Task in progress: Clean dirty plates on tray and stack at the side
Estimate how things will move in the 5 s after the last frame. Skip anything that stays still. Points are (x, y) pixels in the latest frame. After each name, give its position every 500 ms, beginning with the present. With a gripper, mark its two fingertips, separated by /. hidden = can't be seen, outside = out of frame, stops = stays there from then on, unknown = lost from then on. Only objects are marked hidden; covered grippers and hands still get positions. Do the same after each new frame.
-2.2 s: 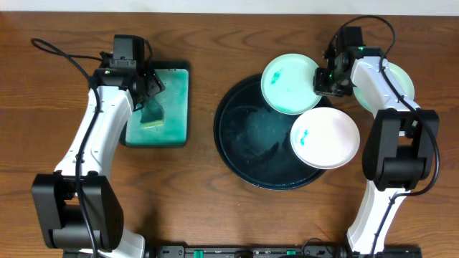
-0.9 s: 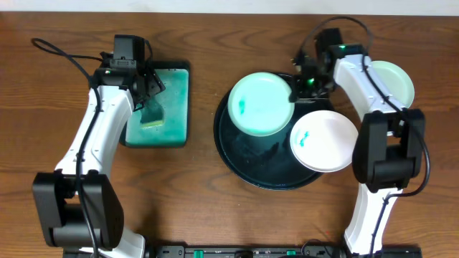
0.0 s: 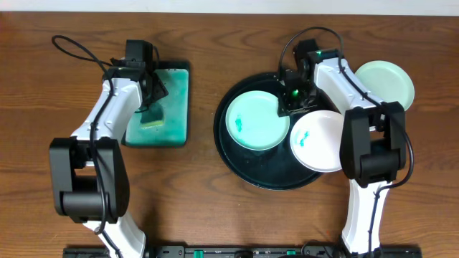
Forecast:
green and yellow sponge: (152, 115) (152, 115) (152, 115) (152, 110) (152, 99) (155, 101) (157, 97) (157, 99) (191, 97) (244, 115) (250, 125)
robot's left gripper: (130, 105)/(154, 92) (132, 109)/(155, 97) (139, 112)/(155, 105) (148, 108)/(150, 108) (145, 92)/(147, 91) (152, 98)/(154, 97) (146, 83)/(148, 82) (152, 100)/(154, 99) (189, 87)/(191, 86) (252, 112)/(254, 112) (238, 117)/(240, 117)

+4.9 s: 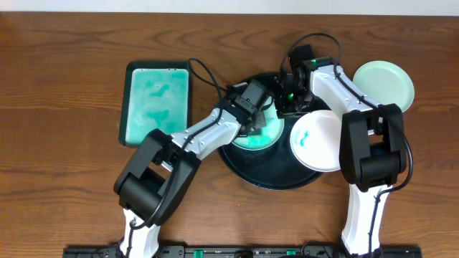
mint green plate: (252, 120) (247, 117) (247, 117) (247, 116) (247, 116) (247, 116) (259, 108) hidden hidden (264, 73) (265, 81)
white plate: (324, 141) (316, 143) stops
green and yellow sponge: (255, 127) (232, 118) (236, 118) (238, 112) (246, 87) (231, 96) (173, 92) (155, 101) (152, 108) stops
robot's left gripper: (248, 120)/(250, 119) (225, 109)/(226, 109) (244, 111)/(246, 110) (224, 101)/(226, 101) (246, 92)/(248, 92) (227, 92)/(229, 92) (160, 82)/(162, 81) (148, 102)/(149, 101) stops
robot's right gripper: (279, 117)/(279, 117) (274, 116)/(274, 116) (275, 116)/(275, 116) (275, 117)/(275, 117) (275, 117)/(275, 117) (275, 117)/(275, 117) (287, 102)/(287, 102) (292, 82)/(292, 82) (278, 62)/(278, 62) (270, 53)/(270, 53) (273, 57)/(273, 57)

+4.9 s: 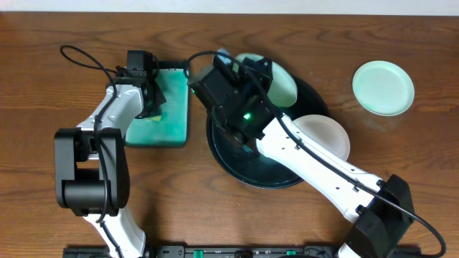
mint green plate: (266, 80) (263, 85) (360, 64) (368, 72) (376, 80) (383, 87) stops
white plate: (315, 145) (315, 145) (315, 145) (315, 145) (315, 145) (315, 145) (315, 145) (315, 145) (315, 145) (308, 139) (287, 116)
robot's right gripper: (269, 61)/(269, 61) (287, 63)/(287, 63) (391, 72)/(391, 72) (418, 99)/(418, 99) (392, 92)/(405, 111) (346, 118)/(374, 134) (334, 134)/(368, 147) (329, 148)/(354, 161) (326, 146)/(349, 158) (334, 154)/(334, 154) (314, 118)/(314, 118)

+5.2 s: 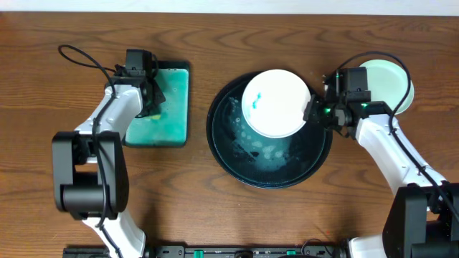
white plate: (276, 103) (269, 110) (262, 118) (261, 119) stops
green and yellow sponge: (152, 108) (179, 102) (206, 96) (235, 107) (259, 119) (262, 118) (266, 116) (267, 116) (265, 116) (258, 111) (260, 108)
robot's left gripper: (145, 101)/(147, 101) (157, 91)/(159, 90) (197, 92)/(199, 92) (242, 99)/(244, 99) (254, 119)/(256, 119) (235, 112)/(237, 111) (260, 103)/(262, 103) (269, 112)/(271, 111) (270, 119)/(272, 119) (252, 106)/(253, 106) (261, 102)/(263, 101)
robot's right gripper: (305, 112)/(305, 112) (297, 119)/(297, 119) (288, 122)/(288, 122) stops

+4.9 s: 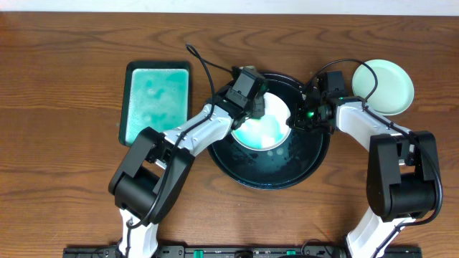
white plate: (260, 120) (260, 120) (260, 120) (260, 120) (260, 120) (262, 121) (267, 122) (275, 109) (278, 97) (276, 85) (278, 100)
green and yellow sponge: (256, 106) (276, 115) (266, 112) (231, 107) (191, 101) (166, 101) (164, 110) stops
robot's left gripper: (253, 100)/(255, 100) (276, 115)/(278, 115) (263, 108)/(265, 108) (236, 95)/(237, 95) (190, 91)/(192, 91) (155, 100)/(157, 99) (149, 104)/(166, 93) (132, 91)/(154, 76) stops
robot's right gripper: (287, 124)/(287, 124) (287, 124)/(287, 124) (287, 124)/(287, 124) (287, 124)/(287, 124) (287, 124)/(287, 124) (287, 124)/(287, 124) (291, 126)/(291, 126) (306, 97)/(306, 97) (289, 79)/(289, 79) (271, 66)/(271, 66) (272, 80)/(272, 80)

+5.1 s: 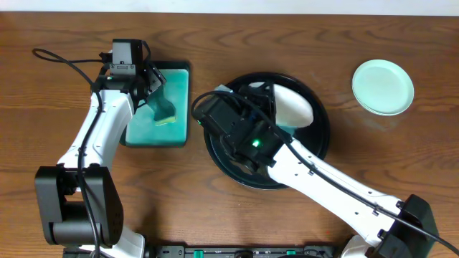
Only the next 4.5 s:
white plate: (278, 105) (264, 123) (310, 109) (355, 96) (390, 85) (384, 86) stops
robot's right gripper: (268, 86)/(268, 86) (261, 98)/(261, 98) (316, 78)/(316, 78) (419, 87)/(419, 87) (413, 104)/(414, 105) (405, 96)/(424, 120) (388, 126)/(420, 147) (369, 152)/(399, 172) (359, 160)/(389, 179) (317, 157)/(355, 147)

